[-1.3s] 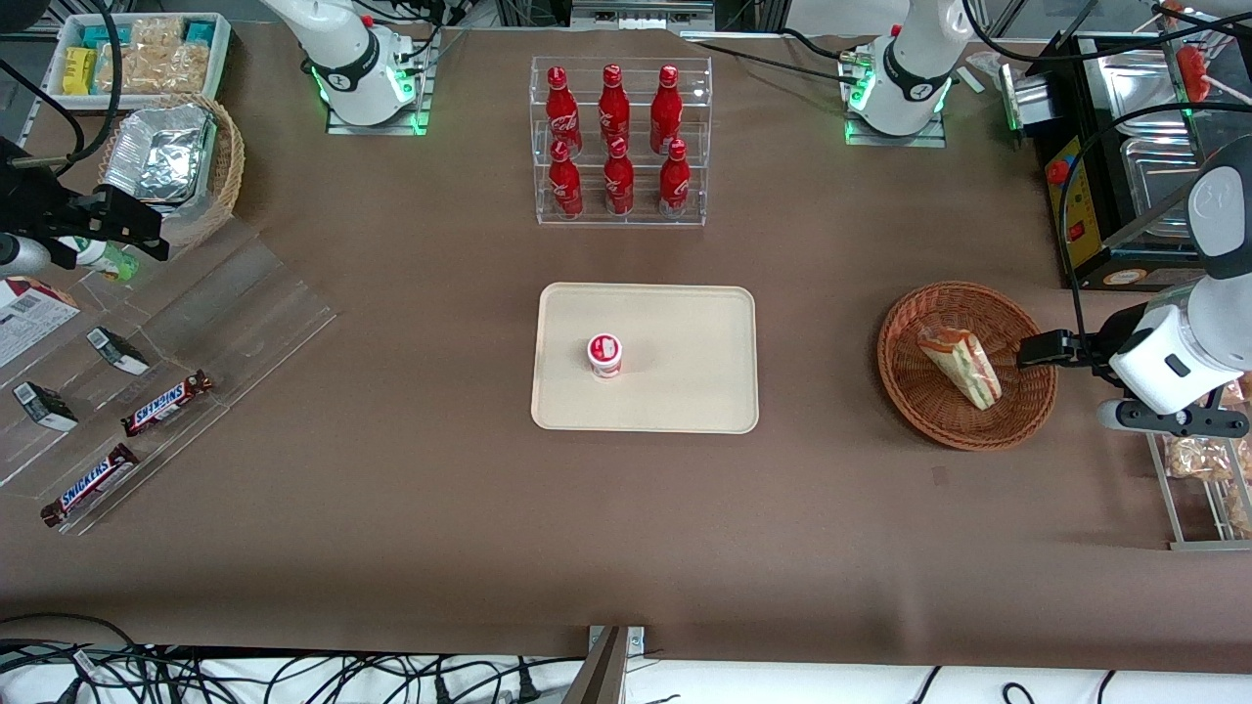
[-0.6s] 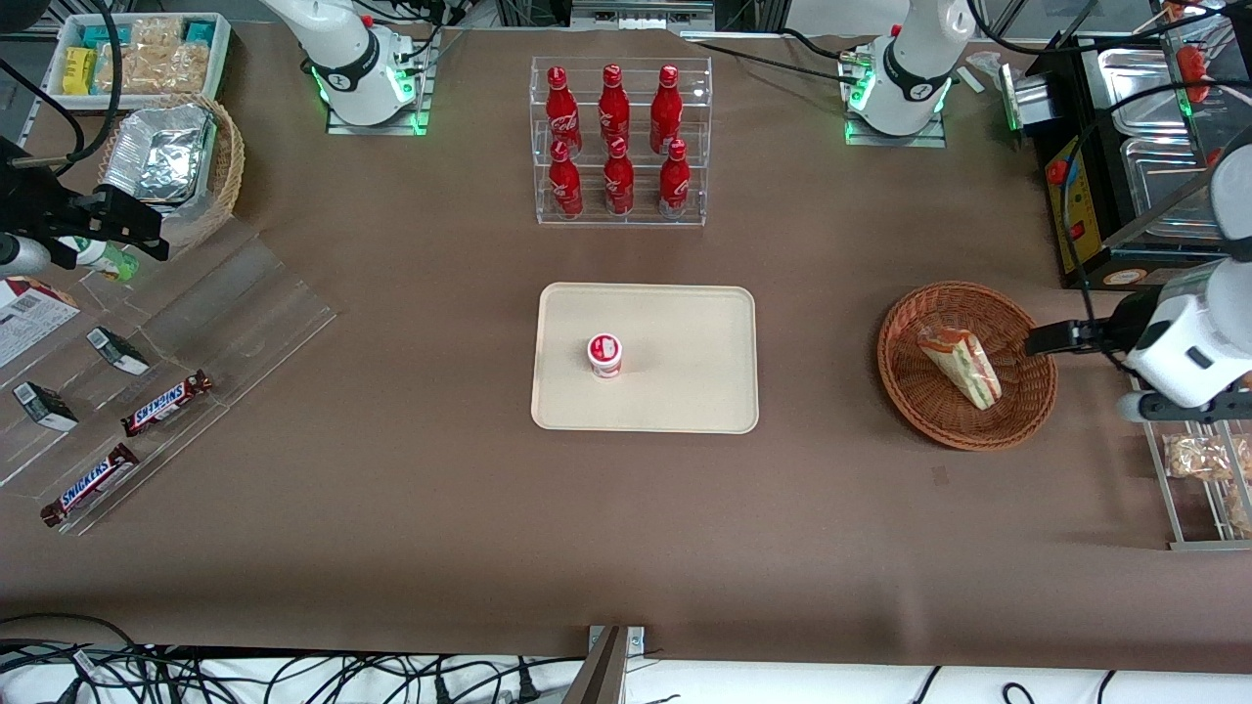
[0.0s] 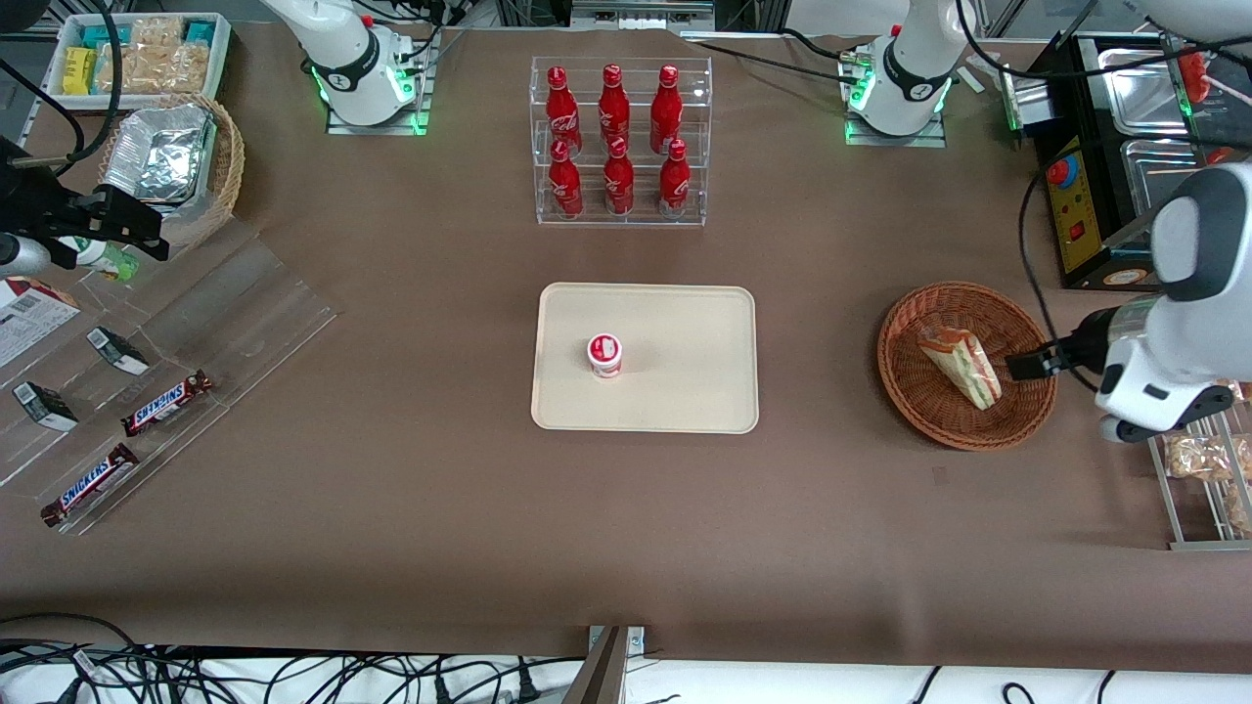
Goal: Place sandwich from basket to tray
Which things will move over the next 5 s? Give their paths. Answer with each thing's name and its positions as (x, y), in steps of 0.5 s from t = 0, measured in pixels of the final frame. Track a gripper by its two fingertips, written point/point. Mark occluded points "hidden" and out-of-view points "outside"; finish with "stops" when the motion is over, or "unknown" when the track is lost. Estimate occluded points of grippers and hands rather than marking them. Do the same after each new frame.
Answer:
wrapped triangular sandwich: (961, 366) (961, 366) (961, 366) (961, 366) (961, 366) (961, 366) (961, 368) (953, 359) (908, 346) (822, 337) (720, 351)
gripper: (1011, 363)/(1073, 339) (972, 385)/(1015, 349) (945, 366)/(986, 333) (943, 363)/(984, 330) (948, 366)/(987, 331) (941, 365)/(979, 331) (949, 357)/(965, 342) (945, 343)/(959, 332) (903, 324)/(920, 315) (812, 304)/(832, 298) (707, 320)/(725, 319)

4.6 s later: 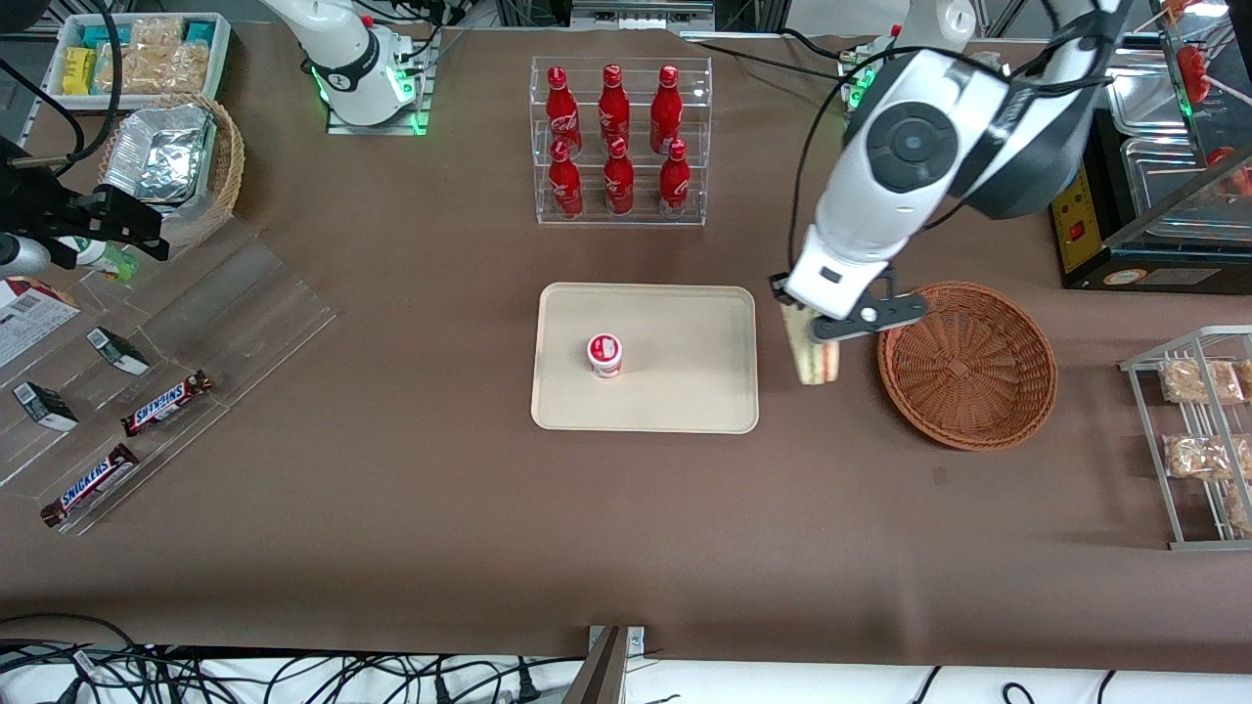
wrapped triangular sandwich: (812, 336) (714, 353) (709, 367) (702, 371) stops
gripper: (799, 304)/(818, 300) (702, 323)/(720, 322) (697, 345)/(714, 344) (692, 350)/(708, 348) (689, 350)/(706, 348) (683, 350)/(711, 346) (678, 355)/(733, 347) (747, 348)/(809, 334) (918, 366)/(987, 353) (986, 368)/(1057, 365) (1035, 366)/(1104, 370)

